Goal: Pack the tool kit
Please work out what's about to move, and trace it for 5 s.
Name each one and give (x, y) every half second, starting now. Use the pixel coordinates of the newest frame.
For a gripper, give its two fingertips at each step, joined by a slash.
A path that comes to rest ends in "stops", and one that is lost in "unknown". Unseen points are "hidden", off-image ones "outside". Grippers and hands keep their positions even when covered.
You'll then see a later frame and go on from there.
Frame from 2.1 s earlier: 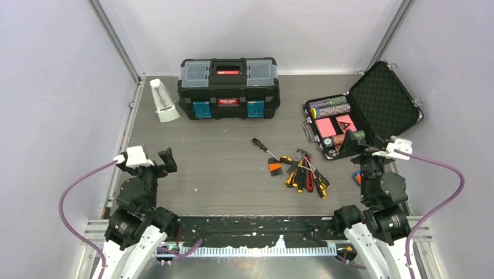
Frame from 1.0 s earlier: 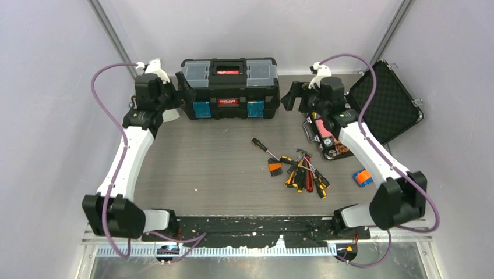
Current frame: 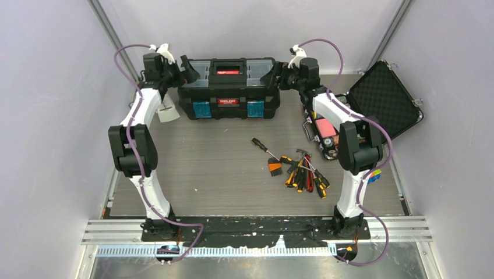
black toolbox with blue latches: (228, 89) (236, 99) (225, 118) (216, 127) (230, 135) (234, 142) (231, 141) (224, 138) stops
black-handled screwdriver: (265, 149) (265, 149) (265, 149) (266, 150) (278, 163) (282, 170) stops
hex key set in orange holder: (275, 166) (275, 166) (275, 166) (275, 166) (274, 173) (272, 180) stops
left gripper: (199, 76)/(184, 55) (207, 98)/(191, 80) (200, 134)/(182, 121) (193, 156)/(173, 147) (201, 159)/(181, 147) (201, 145)/(185, 125) (198, 124)/(188, 101) (203, 133)/(191, 112) (205, 142)/(190, 121) (203, 139)/(191, 116) (205, 136)/(195, 113)
right gripper: (261, 80)/(276, 62) (268, 84)/(285, 66) (256, 93)/(270, 75) (245, 100)/(254, 81) (263, 108)/(275, 91) (273, 120)/(291, 103) (275, 129)/(293, 111) (259, 117)/(274, 97) (248, 101)/(262, 80) (257, 119)/(277, 100) (260, 146)/(287, 128)

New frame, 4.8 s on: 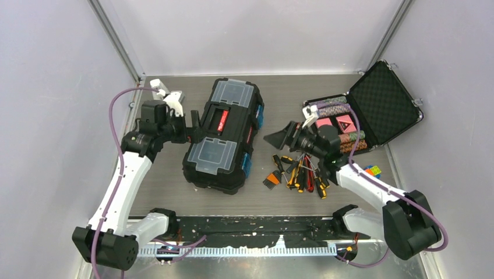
left gripper: (204, 135)/(194, 111) (207, 139)/(197, 117) (207, 139)/(197, 118) (209, 139)/(199, 118) (209, 140)/(199, 119) (210, 142)/(196, 120) (210, 142)/(196, 120) (211, 141)/(199, 119) (213, 125)/(205, 101) (215, 125)/(210, 99) (212, 124)/(198, 101)
right gripper: (264, 138)/(292, 122) (253, 159)/(278, 140) (246, 162)/(273, 144) (245, 163)/(272, 145) (246, 163)/(274, 144) (249, 163)/(276, 145) (252, 160)/(279, 142) (255, 154)/(284, 137) (255, 139)/(283, 124) (252, 136)/(276, 119) (249, 136)/(275, 119)

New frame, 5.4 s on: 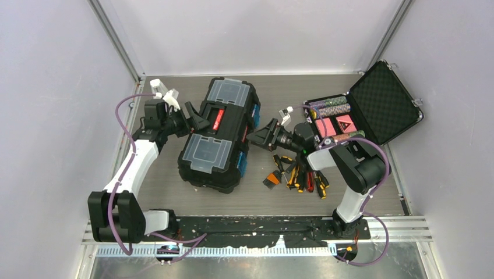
right gripper: (247, 136)/(274, 119) (245, 145)/(273, 126) (242, 160)/(270, 140) (239, 160)/(265, 141) (234, 159)/(261, 141) (232, 159)/(260, 141) (232, 159)/(260, 141) (235, 158)/(259, 139) (240, 165)/(264, 146) stops

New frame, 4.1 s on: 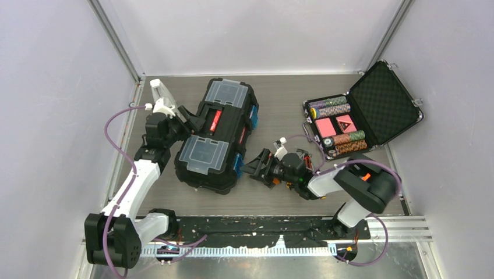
left gripper: (204, 121)/(181, 106) (205, 120)/(182, 106) (205, 120)/(182, 106) (206, 119)/(181, 106) (206, 117)/(179, 106) (204, 115)/(177, 106) (203, 115)/(176, 106) (202, 117)/(175, 107) (206, 120)/(183, 104) (211, 122)/(194, 100) (207, 120)/(181, 103)
right gripper: (242, 168)/(266, 149) (240, 166)/(265, 148) (238, 164)/(265, 147) (235, 162)/(264, 145) (235, 160)/(263, 142) (234, 160)/(260, 138) (233, 160)/(257, 136) (233, 159)/(255, 133) (237, 144)/(255, 121) (251, 119)/(274, 101) (248, 120)/(272, 102)

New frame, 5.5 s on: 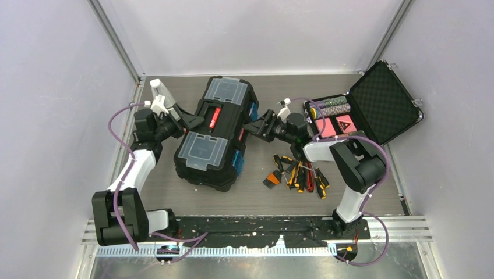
black toolbox with blue latches: (216, 133) (215, 133) (217, 130) (220, 129) (220, 131) (234, 144) stops
left gripper: (204, 119)/(175, 105) (201, 119)/(173, 106) (204, 118)/(174, 106) (204, 121)/(174, 110) (200, 126)/(171, 117) (205, 158)/(189, 142) (206, 151)/(186, 132) (210, 153)/(192, 132) (211, 153)/(192, 132) (211, 151)/(192, 130) (211, 149)/(191, 130)
right gripper: (244, 126)/(270, 110) (240, 129)/(268, 113) (242, 123)/(269, 107) (243, 118)/(269, 102) (238, 117)/(263, 97) (218, 121)/(244, 97) (229, 124)/(248, 101) (236, 138)/(254, 116) (231, 154)/(251, 131) (227, 154)/(252, 130) (226, 158)/(248, 133)

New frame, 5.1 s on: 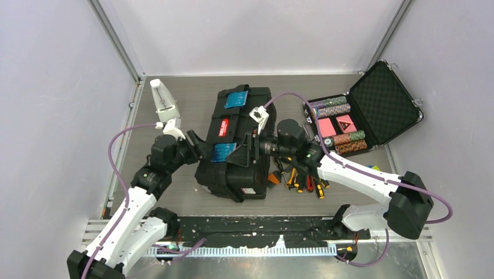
left gripper: (211, 149)/(191, 130) (208, 146)/(188, 129) (208, 145)/(185, 131) (210, 152)/(187, 137) (212, 129)/(196, 107) (217, 118)/(208, 95) (220, 116)/(207, 93) (222, 115)/(206, 93) (219, 120)/(204, 98) (214, 137)/(194, 116) (218, 144)/(194, 124)
right gripper: (226, 159)/(248, 133) (222, 159)/(244, 136) (218, 156)/(222, 145) (223, 152)/(227, 138) (247, 114)/(269, 97) (242, 108)/(257, 85) (239, 103)/(257, 82) (239, 101)/(247, 91) (244, 102)/(264, 85) (254, 115)/(271, 97) (248, 130)/(259, 109)

